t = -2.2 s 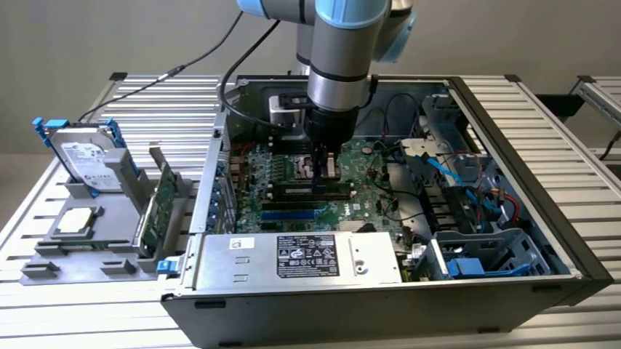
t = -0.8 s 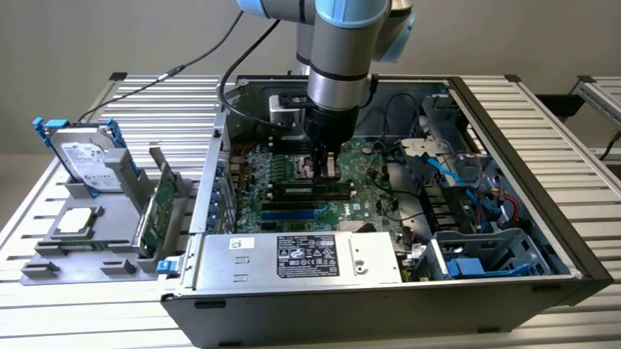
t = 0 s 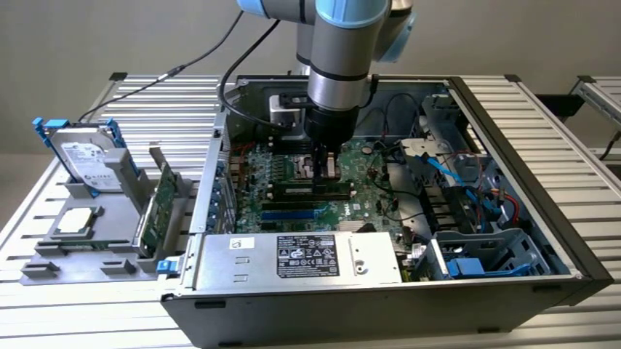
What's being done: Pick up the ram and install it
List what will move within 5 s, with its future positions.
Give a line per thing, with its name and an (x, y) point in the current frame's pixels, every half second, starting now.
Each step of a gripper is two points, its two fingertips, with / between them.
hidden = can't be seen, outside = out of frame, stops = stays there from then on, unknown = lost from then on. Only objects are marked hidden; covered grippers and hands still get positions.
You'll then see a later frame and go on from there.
gripper: (318, 189)/(318, 191) (318, 189)/(318, 191) (317, 190)/(318, 192) (317, 190)/(318, 192) (317, 190)/(318, 192) (317, 186)/(318, 196) (316, 183)/(319, 198) (316, 177)/(319, 194) (316, 171)/(319, 188) (317, 175)/(319, 186) (317, 178)/(318, 182)

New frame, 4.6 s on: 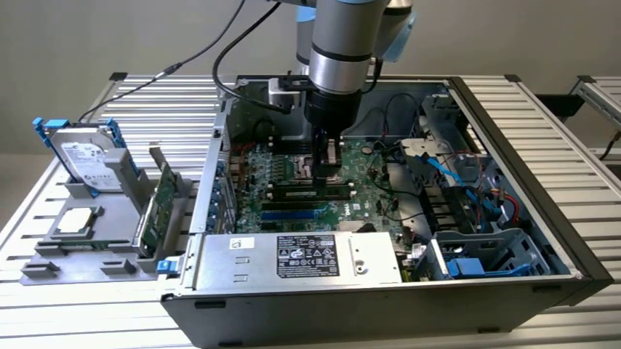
gripper: (317, 175)/(319, 185) (317, 179)/(318, 182) (318, 180)/(318, 180) (318, 180)/(318, 180) (314, 181)/(314, 181) (313, 183)/(313, 183) (313, 186)/(313, 186) (313, 188)/(313, 189) (313, 181)/(313, 181) stops

